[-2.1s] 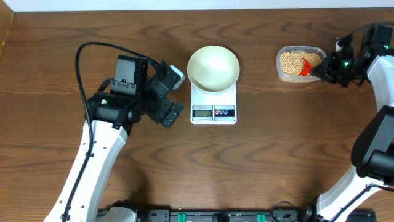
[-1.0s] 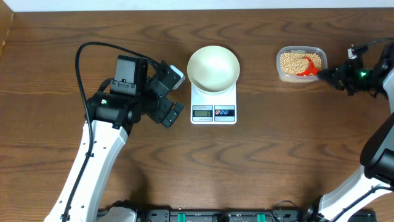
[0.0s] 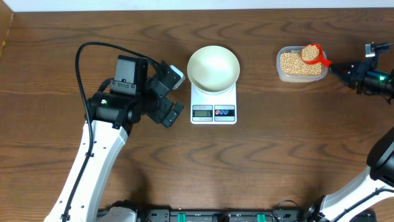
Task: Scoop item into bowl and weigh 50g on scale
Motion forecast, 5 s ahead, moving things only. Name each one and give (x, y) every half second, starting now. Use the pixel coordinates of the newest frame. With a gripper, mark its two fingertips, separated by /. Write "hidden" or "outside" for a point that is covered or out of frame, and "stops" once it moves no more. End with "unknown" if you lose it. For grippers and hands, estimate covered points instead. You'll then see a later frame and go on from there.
red plastic scoop: (314, 55) (295, 44) (252, 33) (228, 42) (218, 60) (217, 65) (218, 66) (217, 66) (214, 64) (215, 59) (237, 42)
robot's right gripper: (330, 66)/(330, 66) (312, 57)/(312, 57) (269, 41)/(269, 41) (247, 50)/(247, 50) (233, 64)/(233, 64) (237, 63)/(237, 63) (232, 69)/(232, 69) (228, 67)/(228, 67) (225, 70)/(225, 70) (223, 66)/(223, 66) (256, 42)/(256, 42)

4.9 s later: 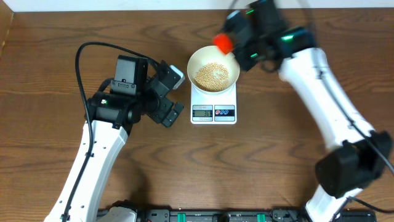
red plastic scoop: (224, 44) (290, 35) (313, 56) (313, 64) (301, 63) (306, 62) (309, 63) (307, 54) (287, 45) (259, 38) (227, 51)
robot's right gripper: (240, 49)/(240, 49) (305, 45)/(305, 45) (322, 61)/(322, 61) (319, 67)/(319, 67) (304, 65)/(304, 65) (318, 65)/(318, 65) (320, 65)/(320, 65) (322, 59)/(322, 59) (318, 48)/(318, 48) (277, 46)/(277, 46) (247, 55)/(247, 55)

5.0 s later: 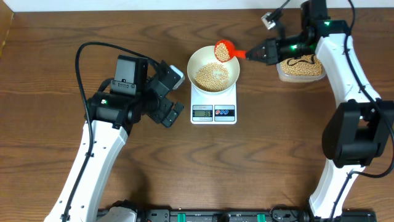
red plastic scoop: (227, 51) (220, 59) (217, 59) (217, 58) (219, 56) (216, 56) (216, 55) (219, 55) (221, 55) (219, 60) (220, 59)
robot's right gripper: (247, 55)/(247, 55) (237, 61)/(237, 61) (231, 62)/(231, 62) (230, 63)/(230, 63) (235, 60)/(235, 60) (233, 59)/(233, 59) (235, 58)/(235, 58) (236, 58)/(236, 58) (238, 59)/(238, 59) (234, 63)/(234, 63) (234, 60)/(234, 60)

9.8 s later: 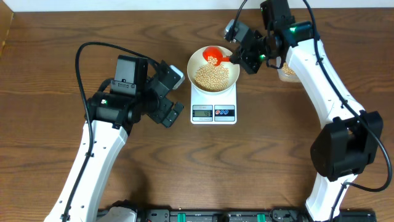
red plastic scoop: (215, 56) (214, 56) (221, 49) (248, 43) (295, 43) (308, 58) (306, 59) hidden (255, 36) (223, 43) (213, 56)
robot's right gripper: (231, 59)/(231, 59) (232, 59)/(232, 59) (236, 54)/(236, 54) (264, 43)/(264, 43) (318, 54)/(318, 54) (319, 62)/(319, 62) (311, 63)/(311, 63) (305, 61)/(305, 61) (267, 43)/(267, 43) (233, 47)/(233, 47) (229, 60)/(229, 60)

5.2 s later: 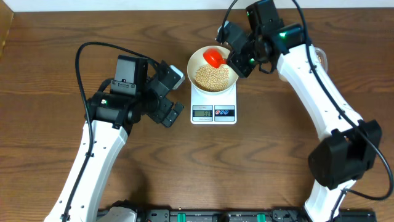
red plastic scoop: (215, 59) (219, 64) (215, 67) (213, 69) (211, 71) (210, 72) (216, 62) (246, 47) (296, 47) (318, 59) hidden
robot's right gripper: (228, 63)/(228, 63) (230, 67)/(230, 67) (228, 70)/(228, 70) (222, 75)/(222, 75) (220, 78)/(220, 78) (225, 73)/(225, 73) (232, 65)/(232, 65) (258, 53)/(258, 53) (318, 56)/(318, 56) (326, 64)/(326, 64) (320, 61)/(320, 61)

